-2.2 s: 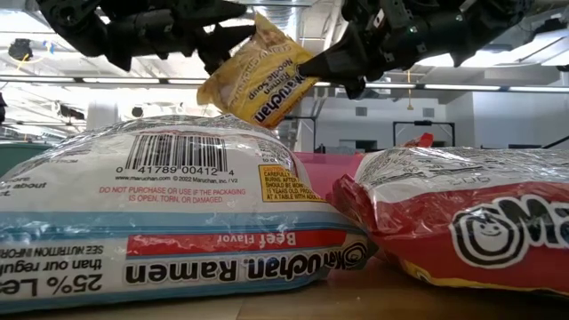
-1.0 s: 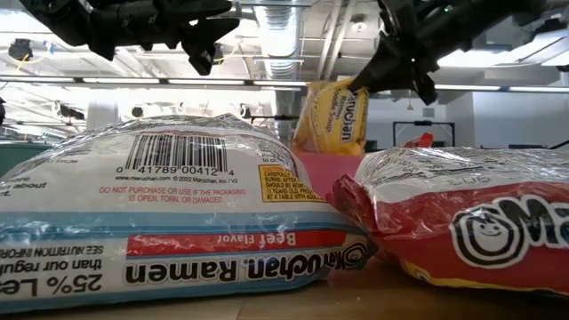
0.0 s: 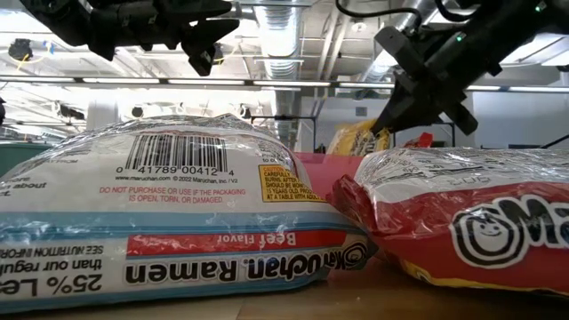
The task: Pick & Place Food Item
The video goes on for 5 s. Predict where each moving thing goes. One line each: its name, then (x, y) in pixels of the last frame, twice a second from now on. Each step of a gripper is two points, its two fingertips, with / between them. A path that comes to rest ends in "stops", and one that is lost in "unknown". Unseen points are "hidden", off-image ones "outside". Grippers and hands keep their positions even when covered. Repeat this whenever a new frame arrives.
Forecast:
yellow ramen packet: (355, 156) (357, 157) (359, 159) (362, 161) (364, 163) (367, 165) stops
robot's right gripper: (376, 134)/(376, 134) (377, 135)/(379, 137) (379, 139)/(386, 144) (382, 134)/(389, 140) (390, 123)/(397, 129) (391, 97)/(397, 103) (365, 91)/(370, 98) (361, 103)/(367, 110) (342, 129)/(347, 136) (331, 153)/(337, 158) (336, 157)/(343, 162)

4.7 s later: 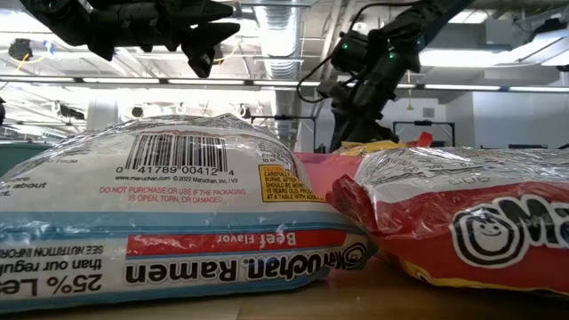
robot's right gripper: (331, 154)/(337, 158) (336, 156)/(347, 164) (334, 156)/(351, 169) (330, 171)/(348, 183) (323, 186)/(341, 196) (321, 184)/(336, 192) (312, 179)/(318, 183) (306, 174)/(307, 174) (315, 176)/(319, 179) (311, 174)/(321, 183) (305, 186)/(314, 195)

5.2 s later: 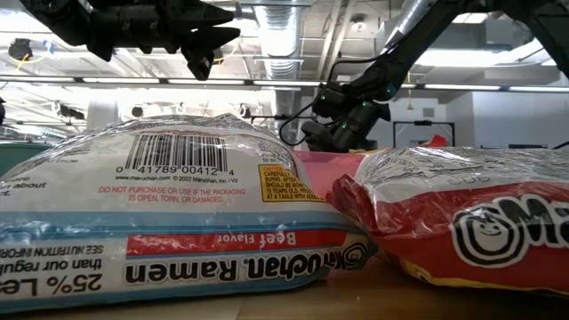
green and pink ramen packet: hidden hidden hidden hidden hidden hidden (299, 107) (309, 97) (316, 93) (319, 110) (321, 129)
robot's right gripper: (303, 186)/(312, 195) (305, 188)/(308, 191) (305, 189)/(305, 189) (303, 166)/(303, 166) (302, 136)/(302, 136) (304, 106)/(304, 106) (305, 69)/(305, 69) (313, 50)/(313, 50) (317, 44)/(317, 44) (319, 61)/(319, 61) (304, 94)/(304, 94)

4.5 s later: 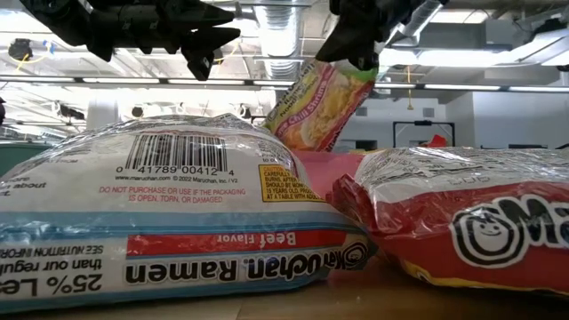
green and pink ramen packet: (319, 110) (321, 129) (324, 148) (325, 164) (325, 164) (325, 164) (310, 170) stops
robot's left gripper: (238, 32)/(233, 18) (238, 32)/(233, 19) (238, 32)/(233, 19) (238, 32)/(233, 19) (238, 32)/(233, 19) (238, 32)/(233, 19) (238, 32)/(233, 19) (239, 33)/(233, 20) (239, 34)/(234, 21) (239, 35)/(234, 22) (239, 47)/(235, 35)
robot's right gripper: (319, 61)/(319, 61) (304, 94)/(304, 94) (323, 115)/(323, 115) (329, 128)/(329, 128) (328, 127)/(328, 127) (330, 129)/(330, 129) (330, 127)/(332, 131) (332, 122)/(334, 126) (327, 115)/(328, 116) (325, 106)/(326, 106) (332, 111)/(333, 111)

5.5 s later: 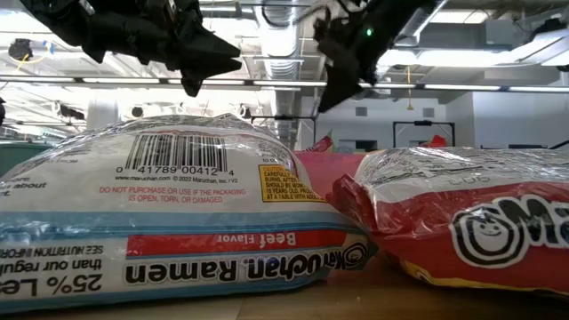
robot's left gripper: (240, 64)/(239, 54) (237, 74)/(236, 64) (231, 97)/(233, 91) (229, 124)/(233, 121) (227, 145)/(232, 143) (229, 141)/(233, 139) (239, 156)/(243, 155) (236, 163)/(240, 162) (238, 176)/(242, 176) (230, 181)/(234, 181) (227, 186)/(233, 185)
robot's right gripper: (320, 112)/(321, 112) (300, 108)/(300, 108) (295, 114)/(295, 114) (292, 108)/(292, 108) (303, 121)/(303, 121) (305, 124)/(305, 124) (309, 128)/(309, 128) (313, 132)/(313, 132) stops

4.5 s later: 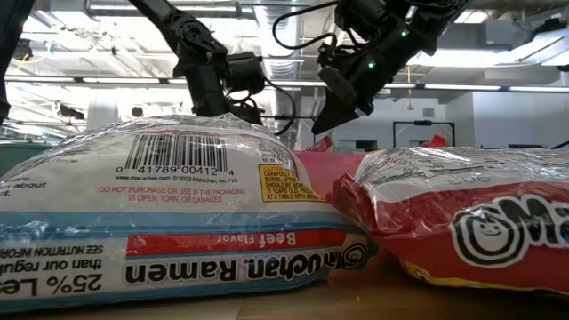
robot's left gripper: (230, 181)/(234, 181) (227, 186)/(233, 185) (226, 192)/(231, 191) (228, 195)/(233, 195) (221, 205)/(225, 206) (228, 202)/(232, 203) stops

